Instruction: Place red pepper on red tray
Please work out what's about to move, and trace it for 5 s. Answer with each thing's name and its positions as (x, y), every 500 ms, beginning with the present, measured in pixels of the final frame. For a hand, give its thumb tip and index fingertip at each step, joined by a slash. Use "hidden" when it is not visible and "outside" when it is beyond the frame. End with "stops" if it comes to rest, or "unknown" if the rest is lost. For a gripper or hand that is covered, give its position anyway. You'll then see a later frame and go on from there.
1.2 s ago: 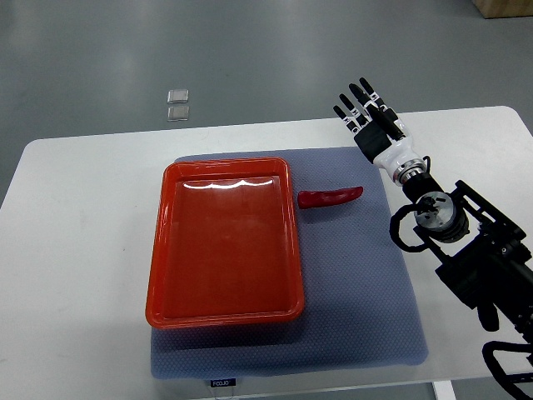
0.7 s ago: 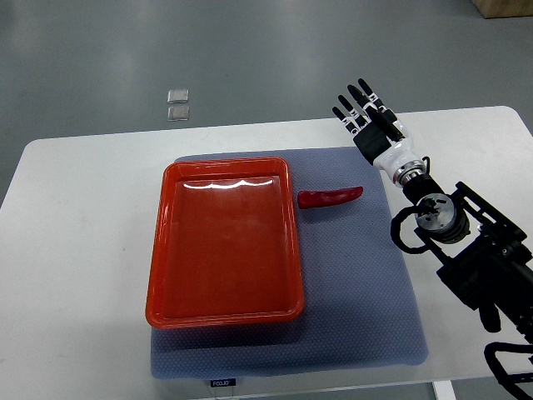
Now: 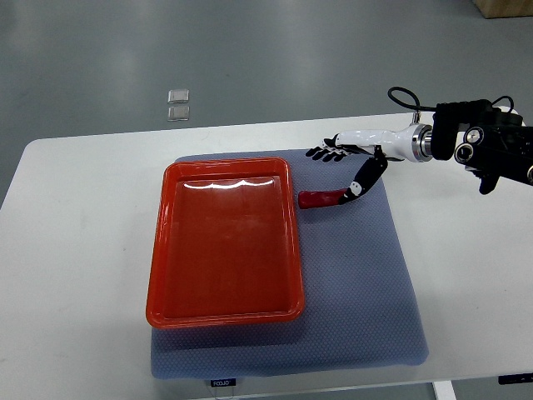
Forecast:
red pepper: (329, 198) (329, 198) (332, 196) (336, 194) (339, 192) (310, 147) (238, 168) (238, 189) (241, 200) (242, 208) (251, 219)
black and white robot hand: (341, 202)/(306, 154) (337, 211)/(302, 168) (341, 207)/(312, 173) (346, 203)/(323, 178) (350, 199)/(333, 183) (327, 153)/(305, 137) (255, 173)/(234, 158) (252, 195)/(234, 179) (254, 208)/(236, 191) (238, 197)/(222, 175) (208, 163)/(196, 127)

